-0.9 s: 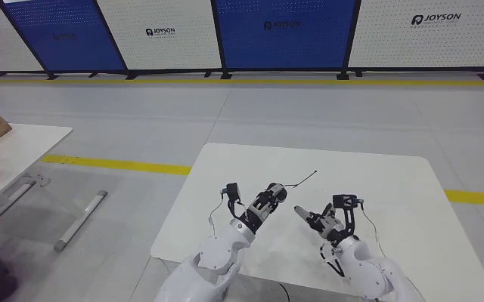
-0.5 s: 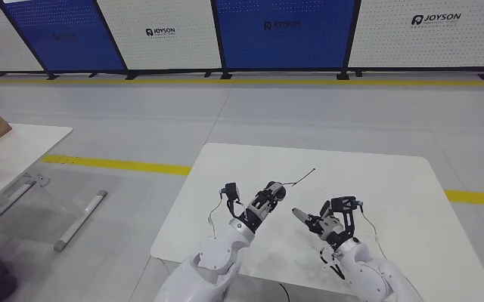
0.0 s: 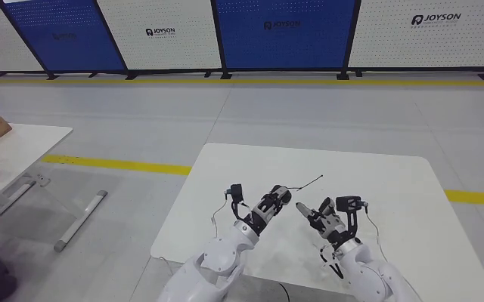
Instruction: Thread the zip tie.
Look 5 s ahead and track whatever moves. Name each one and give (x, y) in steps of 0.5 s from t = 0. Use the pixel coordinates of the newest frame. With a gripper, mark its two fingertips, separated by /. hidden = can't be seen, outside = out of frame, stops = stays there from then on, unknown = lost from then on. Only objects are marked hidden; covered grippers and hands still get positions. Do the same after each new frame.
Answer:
black zip tie: (303, 186) (307, 189) (309, 192) (312, 196) (308, 197) (301, 200) (296, 197) (292, 191) (287, 186) (280, 184) (273, 182)
robot's left gripper: (287, 185)/(287, 185) (291, 187)/(291, 187) (298, 194)/(298, 194) (298, 194)/(298, 194) (300, 194)/(301, 194) (302, 195)/(302, 195) (299, 192)/(299, 192) (285, 179)/(285, 179) (282, 180)/(282, 180) (279, 180)/(280, 180) (266, 177)/(266, 177)
robot's right gripper: (296, 206)/(324, 202) (297, 202)/(314, 200) (299, 200)/(312, 199) (305, 200)/(305, 200) (302, 203)/(302, 203) (299, 206)/(299, 206) (299, 204)/(300, 204) (320, 194)/(338, 196) (379, 187)/(379, 197) (404, 186)/(394, 199) (445, 189)/(417, 204)

